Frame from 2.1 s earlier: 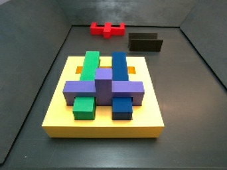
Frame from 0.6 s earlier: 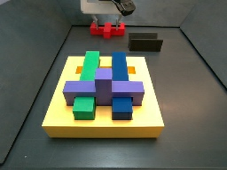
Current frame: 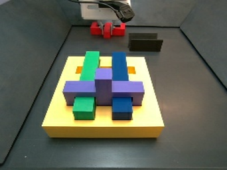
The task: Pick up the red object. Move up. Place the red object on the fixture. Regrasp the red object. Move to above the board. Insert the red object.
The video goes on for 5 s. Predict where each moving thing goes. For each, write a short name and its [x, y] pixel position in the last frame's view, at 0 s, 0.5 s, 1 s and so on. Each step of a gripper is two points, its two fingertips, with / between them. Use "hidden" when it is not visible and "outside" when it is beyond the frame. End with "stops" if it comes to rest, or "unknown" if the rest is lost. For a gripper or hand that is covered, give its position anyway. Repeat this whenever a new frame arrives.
red three-pronged block: [108, 30] [109, 29] [109, 28] [109, 22] [110, 17] [119, 16] [128, 15] [138, 16] [146, 20] [146, 29] [147, 32]
robot gripper: [103, 34]/[112, 34] [104, 33]/[113, 33] [104, 32]/[113, 32] [104, 26]/[113, 27] [105, 22]/[115, 22] [114, 20]/[124, 20] [123, 18]/[134, 18] [132, 18]/[144, 18] [143, 20]/[155, 19] [142, 26]/[154, 25] [143, 28]/[155, 27]

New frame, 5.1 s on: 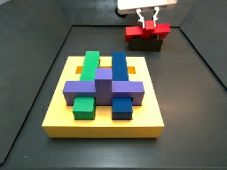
robot gripper: [144, 28]/[155, 27] [146, 31]/[157, 31] [143, 32]/[156, 32] [136, 32]/[160, 31] [137, 30]/[161, 29] [139, 29]/[163, 28] [140, 28]/[163, 26] [138, 27]/[163, 26] [137, 27]/[162, 26] [135, 33]/[159, 31] [134, 34]/[158, 33]

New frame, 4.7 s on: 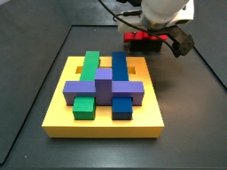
red three-pronged block: [145, 36] [145, 36] [145, 36] [145, 36] [145, 36] [145, 36] [145, 36] [146, 35] [149, 18] hidden hidden
robot gripper: [134, 35]/[159, 34] [134, 33]/[158, 33] [136, 34]/[160, 33] [135, 35]/[159, 35] [141, 35]/[153, 34] [141, 35]/[152, 34] [141, 34]/[152, 34] [142, 34]/[153, 33] [145, 14]/[156, 14] outside outside

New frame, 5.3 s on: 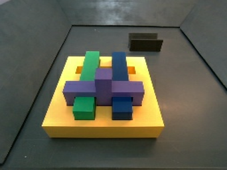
red three-pronged block: hidden hidden hidden [109, 12] [109, 34] [107, 43] [104, 51] [104, 54] stops
robot gripper: outside outside outside [101, 1]/[120, 2] [101, 25]/[119, 26] [98, 36]/[116, 37] [95, 44]/[112, 45] [95, 48]/[112, 48] stops

